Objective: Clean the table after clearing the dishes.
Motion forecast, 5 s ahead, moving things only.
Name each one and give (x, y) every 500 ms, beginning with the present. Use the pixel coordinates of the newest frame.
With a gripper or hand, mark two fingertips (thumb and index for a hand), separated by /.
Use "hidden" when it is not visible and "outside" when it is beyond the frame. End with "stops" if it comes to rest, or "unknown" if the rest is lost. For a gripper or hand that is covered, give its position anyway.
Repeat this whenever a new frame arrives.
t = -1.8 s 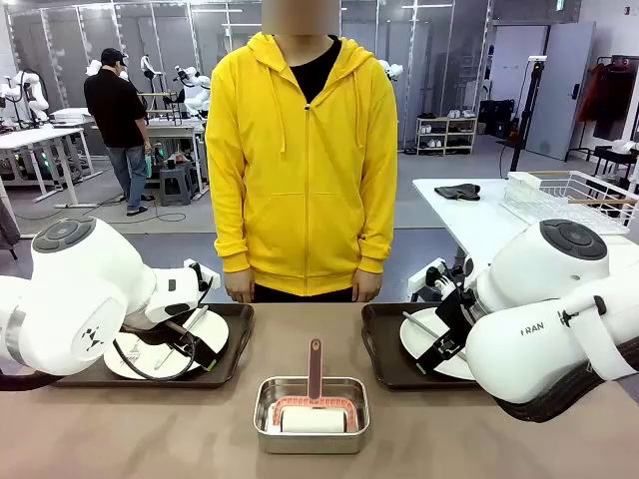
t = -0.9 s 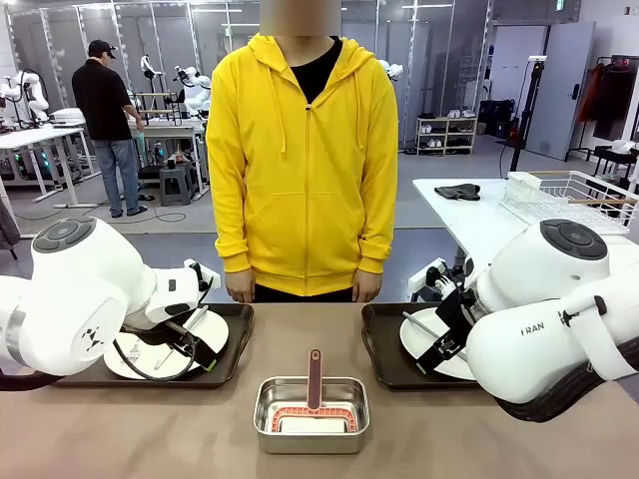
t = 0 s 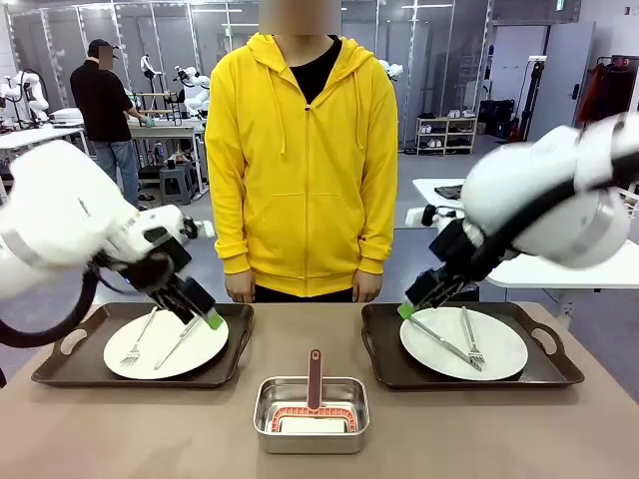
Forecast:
dark brown tray: (467, 345) (467, 345) (467, 345) (467, 345) (467, 345) (467, 345) (467, 345) (467, 345) (449, 333) (446, 299) (478, 243)
white plate: (463, 343) (463, 343) (463, 343) (463, 343) (463, 343) (463, 343) (463, 343) (463, 343) (447, 329) (446, 294) (476, 239)
silver table knife: (442, 341) (442, 341) (442, 341) (442, 341) (442, 341) (442, 341) (442, 341) (442, 341) (430, 330) (431, 295) (470, 243)
silver fork: (471, 336) (471, 336) (471, 336) (471, 336) (471, 336) (471, 336) (471, 336) (471, 336) (453, 321) (447, 286) (472, 235)
hand on the left: (253, 297)/(248, 303) (253, 297)/(248, 303) (253, 297)/(248, 303) (254, 297)/(249, 303) (256, 297)/(251, 303) (275, 296)/(270, 303) (324, 288)/(326, 299) (359, 304)/(354, 317) (351, 311)/(348, 325) (367, 297)/(360, 306) (439, 253)/(431, 261)
hand on the right: (354, 296)/(359, 302) (354, 296)/(359, 302) (354, 296)/(359, 302) (356, 296)/(361, 302) (357, 296)/(362, 302) (392, 296)/(398, 302) (482, 291)/(495, 298) (505, 301)/(520, 304) (472, 287)/(486, 289) (437, 259)/(451, 259) (437, 221)/(448, 219)
robot's left gripper: (216, 323)/(192, 318) (151, 266)/(150, 290) (69, 252)/(76, 284) outside outside stops
robot's right gripper: (430, 304)/(403, 311) (444, 294)/(434, 270) (501, 280)/(500, 241) (611, 298)/(618, 251) outside stops

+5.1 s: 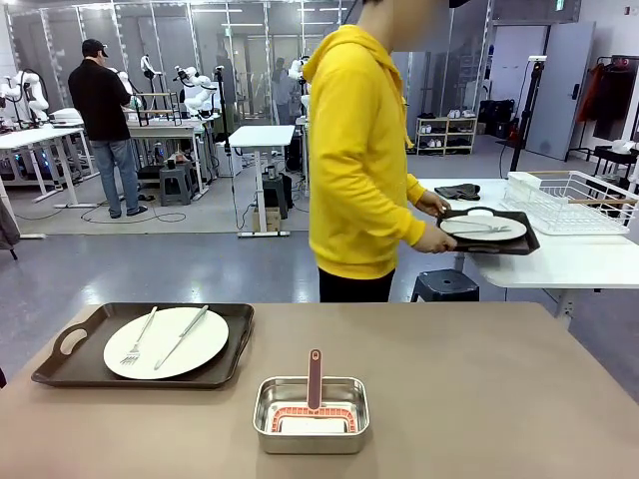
dark brown tray: (486, 231) (486, 221) (486, 218) (486, 218) (486, 218) (486, 218) (486, 218) (486, 218) (486, 218) hidden hidden
white plate: (483, 228) (482, 218) (481, 214) (481, 214) (481, 214) (481, 214) (481, 214) (481, 214) hidden hidden hidden
silver table knife: (479, 232) (474, 220) (472, 216) hidden (472, 216) (472, 216) (472, 216) hidden hidden hidden (460, 141)
silver fork: (478, 225) (475, 214) (474, 210) hidden (474, 210) (474, 210) (474, 210) (474, 210) hidden hidden hidden
dark grey dishcloth: (458, 192) (458, 192) (458, 192) hidden hidden hidden hidden (485, 167) hidden hidden (462, 146)
hand on the left: (456, 242)/(447, 250) (476, 232)/(468, 240) (484, 226)/(477, 235) outside (483, 209)/(479, 217) (489, 208)/(484, 215) (492, 208)/(487, 215) outside outside outside (464, 151)/(469, 155)
hand on the right: (438, 213)/(449, 211) outside outside outside outside outside outside (483, 160)/(492, 163) outside outside (454, 142)/(463, 140)
robot's right gripper: outside outside (508, 261)/(488, 225) (430, 297)/(401, 285) (404, 318)/(375, 314) (412, 314)/(383, 309) (401, 311)/(376, 311) (354, 319)/(338, 325) (336, 331)/(320, 336) (328, 345)/(314, 348) (319, 358)/(308, 359)

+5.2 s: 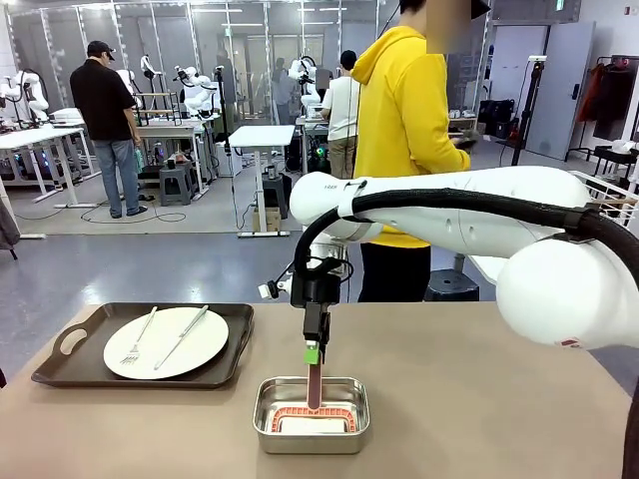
pink lint roller: (315, 405) (315, 405) (315, 405) (315, 405) (315, 403) (315, 401) (313, 398) (320, 381) (334, 356) (348, 331) (366, 323)
silver table knife: (460, 141) (534, 166) (528, 179) hidden hidden hidden hidden hidden hidden (528, 183) hidden
silver fork: hidden hidden hidden hidden hidden (469, 160) (479, 157) (483, 159) (479, 165) (475, 170) hidden
dark grey dishcloth: (462, 146) hidden (442, 175) hidden hidden (472, 169) (481, 164) (483, 165) (477, 172) (472, 179) hidden
hand on the left: (464, 151)/(469, 155) (533, 156)/(536, 162) (534, 165)/(540, 170) outside outside (469, 167)/(475, 173) (477, 164)/(484, 169) (482, 162)/(489, 167) (482, 162)/(488, 168) (482, 163)/(487, 169) outside
hand on the right: (454, 142)/(463, 140) (445, 162)/(452, 159) outside outside outside outside outside outside outside (469, 175)/(479, 179) outside
robot's right gripper: (319, 364)/(311, 364) (320, 370)/(314, 367) (316, 371)/(311, 368) (316, 375)/(313, 373) (316, 371)/(315, 370) (317, 369)/(317, 368) (315, 367)/(314, 366) (310, 345)/(307, 344) (310, 287)/(304, 287) (344, 275)/(335, 276) (415, 295)/(405, 293)

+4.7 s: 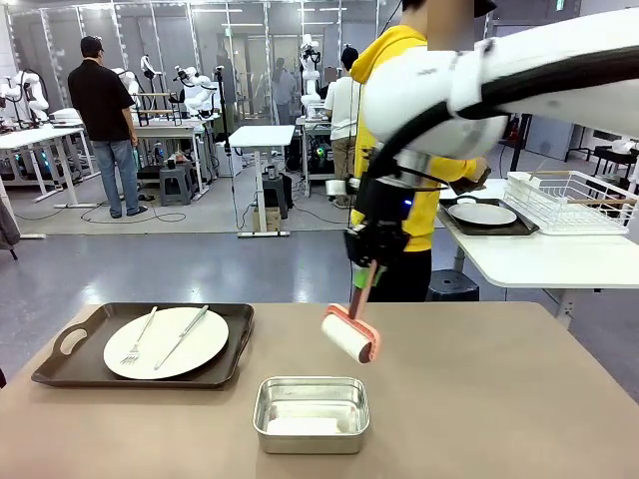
pink lint roller: (353, 321) (375, 324) (396, 326) (404, 331) (412, 339) (404, 348) (400, 352) (407, 353) (427, 353) (464, 353) (489, 352)
white plate: (481, 214) (481, 214) (481, 214) (481, 214) (481, 214) (481, 214) (481, 214) (480, 211) (478, 191) (482, 184) (487, 187)
silver fork: (473, 173) hidden hidden hidden (531, 163) (525, 171) hidden (522, 186) stops
dark grey dishcloth: (469, 182) hidden hidden (468, 170) (456, 174) (452, 175) hidden (459, 179) (475, 163) (482, 172) (493, 173)
hand on the left: (482, 163)/(486, 170) outside outside (473, 163)/(477, 170) (520, 156)/(525, 162) (527, 158)/(532, 165) outside (493, 213)/(492, 223) (491, 186)/(487, 196) (491, 176)/(486, 186) (494, 179)/(489, 189)
hand on the right: (469, 175)/(479, 179) outside outside outside (450, 179)/(460, 183) (445, 179)/(454, 183) outside outside outside (466, 164)/(475, 168) (471, 162)/(483, 164)
robot's right gripper: (376, 287)/(367, 287) (425, 295)/(415, 292) (423, 295)/(413, 293) (430, 301)/(420, 297) (447, 320)/(440, 313) (434, 334)/(427, 326) (428, 335)/(421, 328) (436, 337)/(429, 330) (458, 339)/(451, 332) (495, 338)/(488, 331) (521, 335)/(514, 329)

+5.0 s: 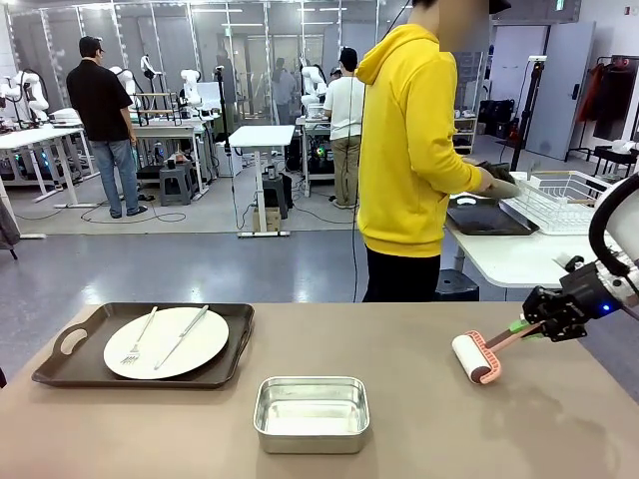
pink lint roller: (489, 352) (524, 352) (548, 350) (550, 341) (538, 318) (526, 303) (528, 301) (528, 301) (517, 296) (409, 280) (365, 301)
white plate: (487, 187) (484, 184) (487, 181) (496, 178) (501, 173) (501, 172) (500, 174) (511, 173) (544, 162) (578, 177) (580, 181)
dark grey dishcloth: (493, 173) (498, 175) (495, 173) (490, 163) (493, 160) (481, 174) (466, 169) (462, 147) (457, 193) stops
hand on the left: (494, 179)/(489, 189) (490, 177)/(485, 187) (493, 175)/(489, 185) (503, 173)/(499, 182) (508, 170)/(504, 179) (506, 165)/(504, 176) (506, 165)/(504, 176) (515, 167)/(512, 176) (541, 156)/(538, 166) (591, 151)/(596, 157) (565, 172)/(568, 181)
hand on the right: (471, 162)/(483, 164) (473, 165)/(487, 167) (472, 163)/(486, 166) (471, 152)/(486, 155) (475, 143)/(492, 147) outside outside (459, 143)/(471, 144) (445, 191)/(455, 194) outside outside
robot's right gripper: (521, 335)/(514, 329) (557, 332)/(550, 326) (582, 327)/(573, 323) (583, 324)/(574, 320) (572, 282)/(561, 279) (549, 275)/(537, 272) (555, 271)/(544, 268) (555, 271)/(543, 268) (533, 264)/(522, 262) (420, 245)/(410, 248) (343, 279)/(338, 287)

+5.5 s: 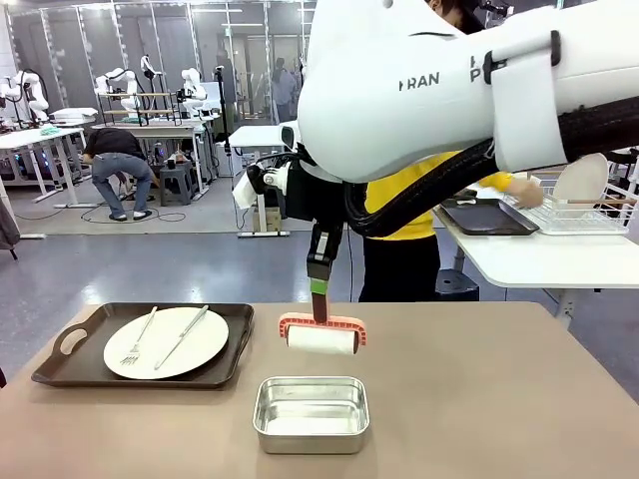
pink lint roller: (321, 321) (320, 331) (311, 357) (307, 376) (307, 374) (309, 381) stops
hand on the left: (539, 194)/(539, 205) (441, 231)/(437, 239) (376, 239)/(371, 247) outside (236, 269)/(233, 280) (252, 278)/(249, 287) (269, 289)/(266, 298) (261, 294)/(256, 303) (250, 296)/(244, 304) stops
hand on the right: outside (419, 232)/(421, 239) (417, 236)/(417, 245) (389, 246)/(389, 257) (367, 261)/(368, 272) (362, 281)/(358, 290) (379, 291)/(381, 299) (371, 294)/(376, 302) (359, 296)/(364, 303) stops
robot's right gripper: (321, 281)/(318, 290) (323, 287)/(320, 296) (306, 321)/(304, 330) (303, 339)/(301, 347) (304, 339)/(302, 347) (308, 345)/(306, 353) (310, 347)/(308, 355) (311, 344)/(309, 355) (316, 329)/(313, 350) (317, 318)/(313, 347) (319, 316)/(314, 347)

